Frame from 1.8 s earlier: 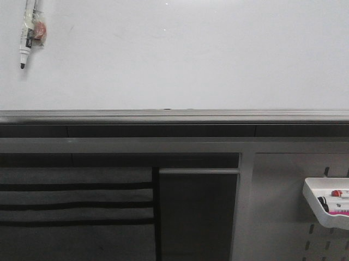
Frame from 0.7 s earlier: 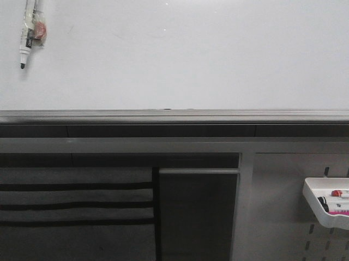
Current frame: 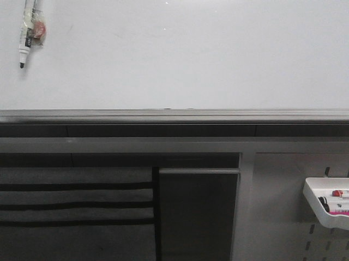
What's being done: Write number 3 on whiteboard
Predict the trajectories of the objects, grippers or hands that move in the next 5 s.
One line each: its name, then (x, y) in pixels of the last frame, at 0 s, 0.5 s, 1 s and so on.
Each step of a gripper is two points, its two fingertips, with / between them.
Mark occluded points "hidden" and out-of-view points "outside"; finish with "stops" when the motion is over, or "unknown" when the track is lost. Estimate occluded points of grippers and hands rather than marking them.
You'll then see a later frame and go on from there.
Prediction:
black marker with taped red magnet: (31, 28) (31, 28) (31, 28) (31, 28) (31, 28) (31, 28) (31, 28) (31, 28) (29, 28) (29, 20) (57, 1)
left gripper: outside outside outside outside outside outside outside (36, 50)/(7, 48) (35, 53)/(14, 50) (23, 51)/(12, 44) (44, 33)/(32, 24)

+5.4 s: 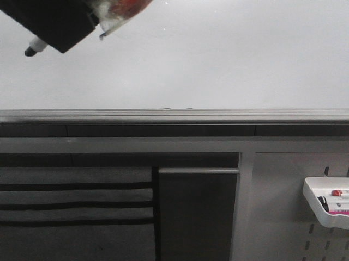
black marker with taped red magnet: (98, 3) (98, 3) (99, 2) (100, 1) (110, 4) (127, 9) (220, 4) (300, 0) (322, 7) (268, 11) (229, 25)
left gripper: (78, 41)/(64, 29) (78, 41)/(64, 29) (79, 40)/(65, 28) (81, 39)/(66, 27) (81, 33)/(65, 22) (80, 26)/(62, 14) outside outside outside outside outside

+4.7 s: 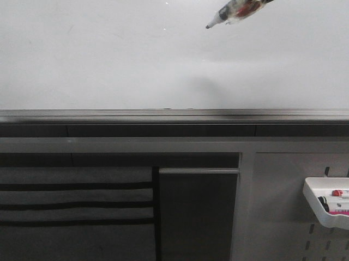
black marker with taped red magnet: (244, 7) (219, 37) (218, 60) (216, 84) (216, 18) (251, 1) (240, 1) (216, 2) (206, 2) (207, 4) (204, 5)
left gripper: outside outside outside outside outside outside outside (195, 40)/(170, 23) (194, 41)/(172, 24) (192, 43)/(174, 28) (188, 45)/(172, 31)
right gripper: outside (219, 30)/(229, 35) (217, 54)/(227, 58) (214, 77)/(226, 82) outside outside outside outside outside outside outside

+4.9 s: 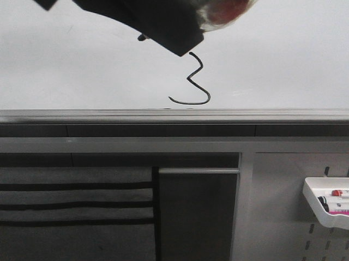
black marker with taped red magnet: (208, 5) (185, 5) (67, 11) (35, 23) (47, 33) (49, 44) (46, 45) stops
left gripper: (191, 46)/(174, 31) (176, 42)/(162, 30) (73, 45)/(56, 40) (46, 54)/(27, 52) (56, 64)/(38, 62) (57, 74)/(39, 73) (70, 70)/(32, 74) (67, 44)/(21, 36) outside outside outside

